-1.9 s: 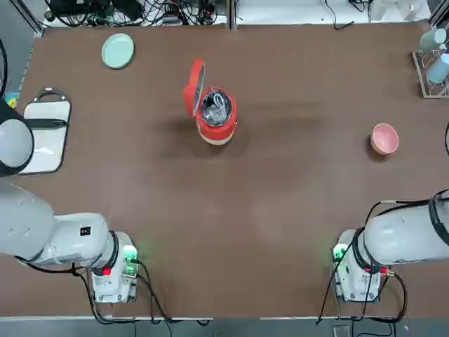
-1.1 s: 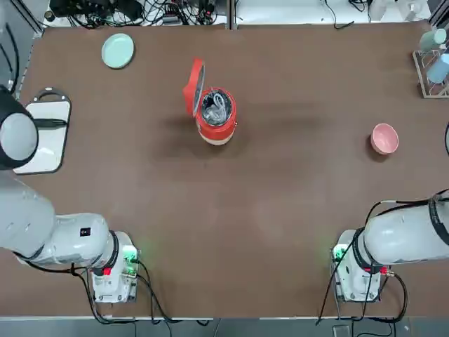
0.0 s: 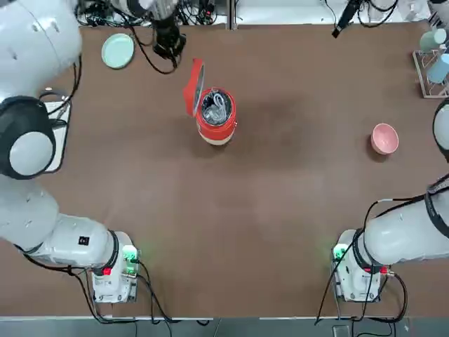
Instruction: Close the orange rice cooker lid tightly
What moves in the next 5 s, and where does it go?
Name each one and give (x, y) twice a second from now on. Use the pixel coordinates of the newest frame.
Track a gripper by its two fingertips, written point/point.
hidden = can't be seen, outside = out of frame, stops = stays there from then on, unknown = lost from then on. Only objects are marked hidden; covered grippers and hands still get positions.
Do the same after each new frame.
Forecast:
orange rice cooker lid: (195, 87) (200, 87) (212, 97) (215, 103) stops
left gripper: (174, 67)/(177, 65) (194, 84)/(197, 82) (210, 93)/(213, 93) (215, 103)/(217, 103) (215, 104)/(218, 103) (216, 105)/(219, 104) (208, 100)/(219, 98) (175, 55)/(196, 49) (127, 30)/(149, 25) outside outside
right gripper: (334, 36)/(336, 32) (303, 61)/(302, 44) (281, 81)/(279, 60) (265, 107)/(264, 88) (253, 126)/(253, 110) (243, 134)/(244, 118) (242, 136)/(243, 119) (239, 136)/(240, 119) (238, 133)/(239, 117) (237, 131)/(239, 115) (236, 128)/(239, 114)

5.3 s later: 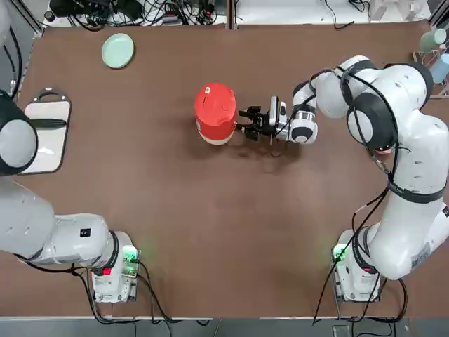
right gripper: (236, 127)/(239, 113) (235, 126)/(238, 115) (235, 124)/(237, 116) (235, 124)/(237, 115) (236, 124)/(239, 114) (239, 126)/(243, 106) (246, 114)/(249, 94) (261, 98)/(263, 78) (277, 78)/(282, 60) (291, 62)/(299, 48) (301, 51)/(314, 43)

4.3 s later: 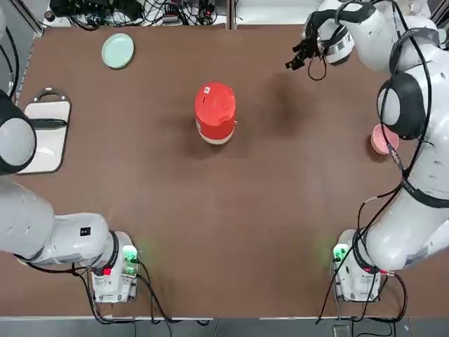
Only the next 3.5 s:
right gripper: (286, 67)/(293, 50) (297, 55)/(308, 45) (308, 44)/(323, 40) (320, 34)/(340, 34) (339, 28)/(361, 26) (358, 22)/(383, 18) (363, 21)/(389, 16) (366, 20)/(392, 15)

